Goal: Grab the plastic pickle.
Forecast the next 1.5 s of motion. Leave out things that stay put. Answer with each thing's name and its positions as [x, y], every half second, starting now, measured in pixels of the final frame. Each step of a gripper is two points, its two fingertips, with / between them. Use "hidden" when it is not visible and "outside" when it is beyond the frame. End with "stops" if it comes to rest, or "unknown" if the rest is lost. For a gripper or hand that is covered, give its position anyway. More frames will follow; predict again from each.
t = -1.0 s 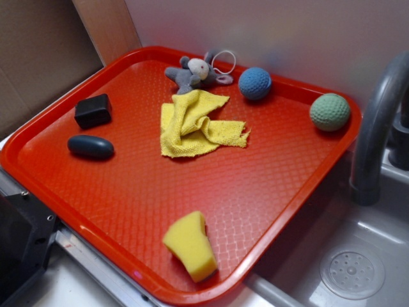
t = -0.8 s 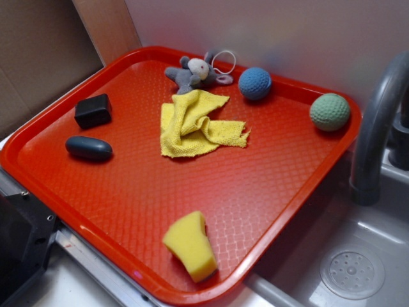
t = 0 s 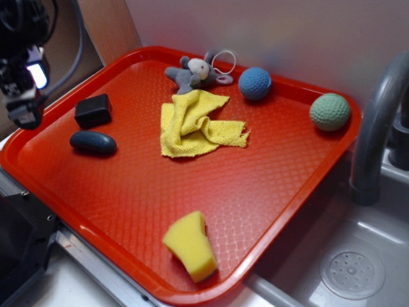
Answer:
dark green plastic pickle: [93, 143] [93, 144] [100, 146] [94, 128]
robot's right gripper: [49, 80]/[46, 110] [85, 123]/[84, 155] [86, 133]/[88, 157] [86, 135]/[86, 150]

